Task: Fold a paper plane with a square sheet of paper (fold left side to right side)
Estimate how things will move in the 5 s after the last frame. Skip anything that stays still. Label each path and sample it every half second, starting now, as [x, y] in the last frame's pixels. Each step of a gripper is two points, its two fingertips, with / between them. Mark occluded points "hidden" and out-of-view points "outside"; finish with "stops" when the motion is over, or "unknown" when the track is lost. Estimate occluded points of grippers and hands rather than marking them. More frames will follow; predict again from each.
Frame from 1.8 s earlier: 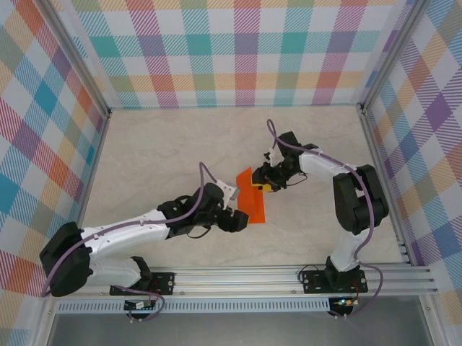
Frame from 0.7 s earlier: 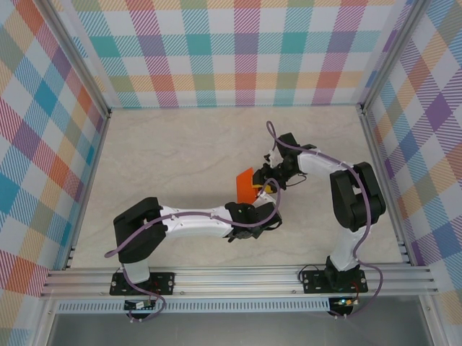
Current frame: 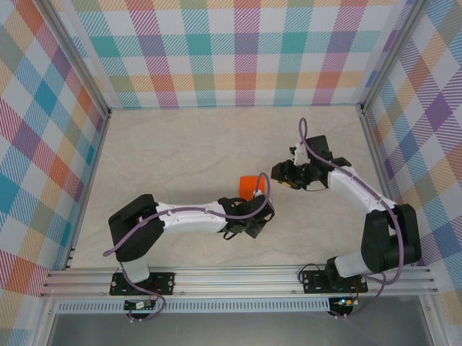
robot's left gripper: [254, 220]/[254, 220] [251, 214]/[251, 214] [246, 213]/[246, 213] [238, 211]/[238, 211] [238, 208]/[238, 208] stops
robot's right gripper: [270, 177]/[277, 181] [265, 209]/[265, 209] [258, 216]/[258, 216] [258, 217]/[258, 217] [258, 217]/[258, 217] [258, 217]/[258, 217] [258, 217]/[258, 217] [258, 217]/[258, 217] [258, 217]/[258, 217] [258, 203]/[258, 204] [245, 199]/[245, 199]

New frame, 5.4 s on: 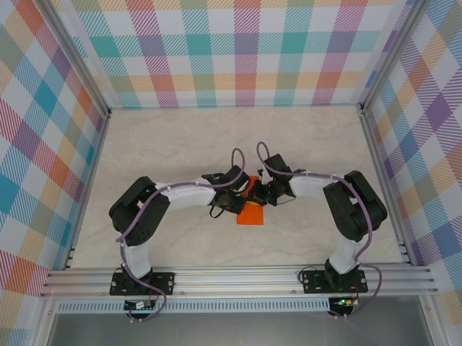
robot's left gripper: [237, 206]/[237, 206] [237, 206]/[237, 206] [236, 204]/[238, 205] [238, 209]/[244, 211] [245, 216]/[250, 218] [243, 217]/[247, 218] [243, 218]/[244, 219] stops
robot's right gripper: [247, 201]/[247, 201] [251, 203]/[251, 203] [252, 204]/[252, 204] [251, 204]/[252, 204] [252, 204]/[252, 204] [252, 204]/[252, 204] [252, 204]/[252, 204] [253, 201]/[253, 201] [246, 212]/[246, 212] [247, 213]/[247, 213] [261, 205]/[261, 205]

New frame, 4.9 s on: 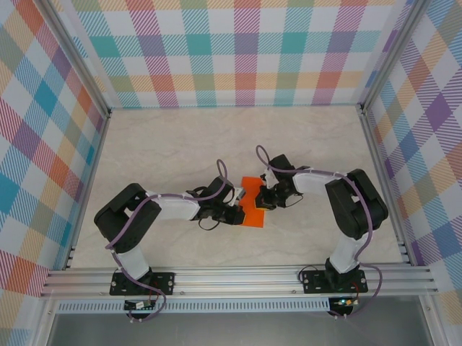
robot's left gripper: [243, 219]/[243, 219] [243, 219]/[243, 219] [243, 219]/[243, 219] [247, 214]/[248, 214] [241, 219]/[241, 219] [241, 221]/[241, 221] [236, 227]/[236, 227] [232, 214]/[237, 214] [236, 201]/[244, 200] [238, 201]/[240, 201] [233, 198]/[241, 197]
robot's right gripper: [257, 207]/[257, 207] [271, 195]/[271, 195] [255, 208]/[255, 208] [256, 206]/[256, 206] [256, 207]/[256, 207] [256, 207]/[256, 207] [256, 207]/[256, 207] [255, 203]/[261, 204] [263, 199]/[281, 203] [254, 203]/[268, 209] [249, 199]/[251, 200]

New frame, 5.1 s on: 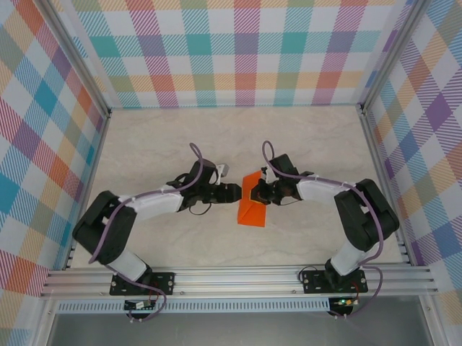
orange paper sheet: [253, 200] [257, 162] [258, 142] [254, 148] [249, 154] [232, 172] [228, 189] [233, 199] [238, 203] stops
robot's left gripper: [229, 195]/[241, 194] [211, 172]/[224, 171] [230, 165]/[231, 166] [238, 169]/[237, 171] [236, 171]/[237, 171] [225, 186]/[225, 186] [227, 202]/[227, 202] [240, 209]/[240, 209] [234, 201]/[255, 203] [200, 201]/[221, 193] [216, 204]/[232, 196]
robot's right gripper: [251, 198]/[251, 198] [263, 161]/[263, 161] [254, 151]/[254, 151] [246, 155]/[246, 155] [250, 160]/[251, 158] [299, 187]/[327, 192] [325, 200]/[355, 210] [329, 201]/[359, 212] [314, 198]/[342, 205] [250, 189]/[263, 192] [240, 185]/[250, 188]

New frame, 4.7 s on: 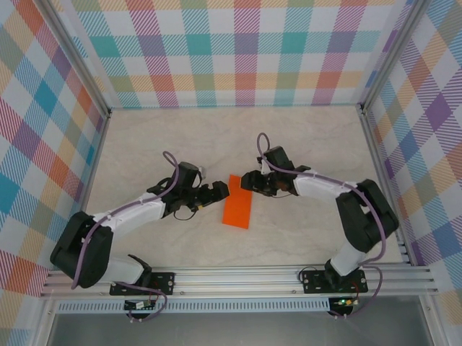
robot's left gripper: [209, 201]/[227, 193] [219, 206]/[234, 198] [225, 205]/[236, 198] [230, 204]/[234, 201] [232, 205]/[233, 205] [233, 206]/[233, 206] [233, 206]/[234, 206] [217, 197]/[230, 192] [237, 186]/[240, 185] [242, 192]/[244, 192] [243, 192]/[245, 192]
robot's right gripper: [242, 185]/[253, 189] [240, 187]/[250, 190] [240, 187]/[250, 190] [240, 184]/[252, 186] [236, 207]/[251, 200] [227, 236]/[240, 219] [231, 224]/[232, 222] [232, 224]/[232, 224] [234, 225]/[234, 225] [235, 224]/[235, 224] [242, 213]/[242, 213]

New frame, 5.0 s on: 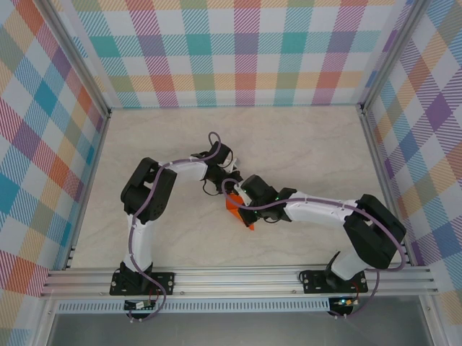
robot's left gripper: [243, 192]/[245, 192] [244, 192]/[246, 192] [244, 192]/[246, 192] [245, 192]/[246, 192] [245, 192]/[246, 192] [245, 192]/[246, 192] [241, 191]/[245, 190] [229, 184]/[230, 184] [240, 203]/[240, 202] [237, 210]/[238, 210] [236, 212]/[237, 212]
robot's right gripper: [241, 213]/[241, 213] [247, 213]/[247, 213] [248, 209]/[248, 209] stops

